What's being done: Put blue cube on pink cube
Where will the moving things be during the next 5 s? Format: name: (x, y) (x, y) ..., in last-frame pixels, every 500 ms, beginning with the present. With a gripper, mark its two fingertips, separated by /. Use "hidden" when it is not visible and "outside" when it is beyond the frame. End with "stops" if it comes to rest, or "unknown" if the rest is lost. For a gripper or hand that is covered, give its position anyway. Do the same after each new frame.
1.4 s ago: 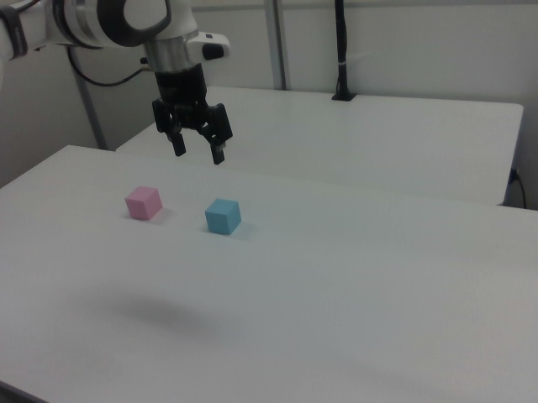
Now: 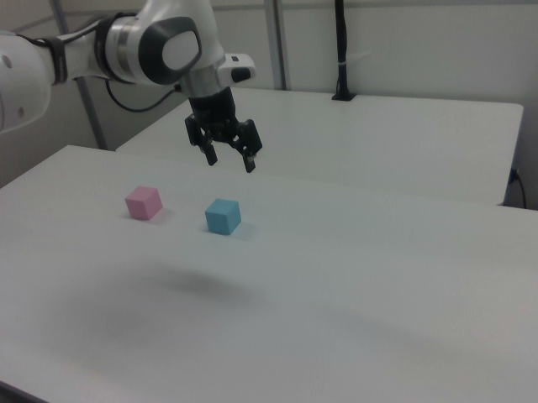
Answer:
gripper: (252, 171)/(217, 165) (254, 180)/(220, 174) (244, 197)/(212, 193) (243, 207)/(211, 204) (242, 212)/(211, 210) (244, 209)/(213, 207) (245, 209)/(213, 206) (241, 208)/(210, 206) (238, 209)/(206, 205) (236, 209)/(205, 205) (234, 220)/(211, 216)

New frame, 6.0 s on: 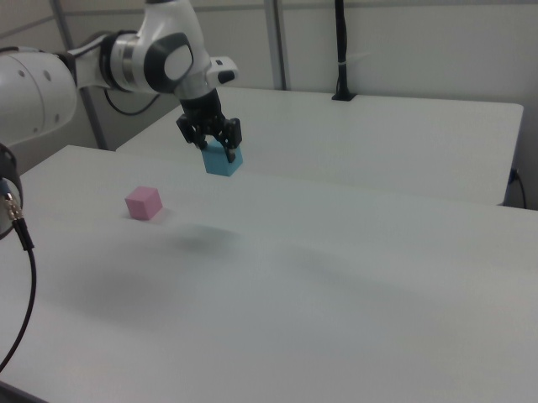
blue cube: (222, 158) (214, 152) (206, 146) (199, 141) (195, 140) (177, 140) (155, 139) (144, 152) (133, 165) (131, 177) (134, 185)
gripper: (233, 162)/(211, 159) (224, 152)/(202, 149) (209, 144)/(187, 143) (209, 144)/(187, 142) (205, 144)/(183, 142) (195, 146)/(174, 144) (166, 142)/(143, 141) (140, 152)/(119, 151) (131, 164)/(111, 161) (142, 181)/(123, 178) (141, 188)/(122, 186)

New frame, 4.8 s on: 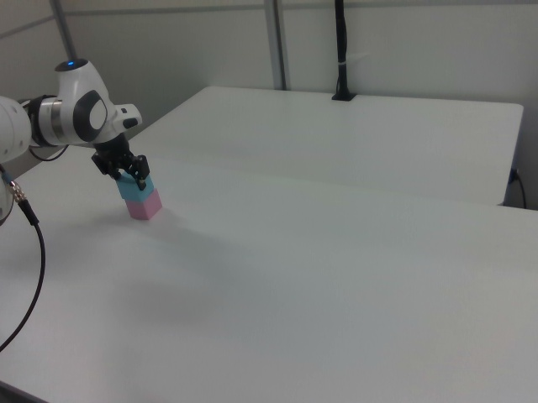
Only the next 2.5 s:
gripper: (143, 189)/(124, 186) (145, 188)/(119, 185) (140, 160)/(111, 155) (173, 120)/(145, 114) (196, 100)/(165, 93) (191, 120)/(161, 113)

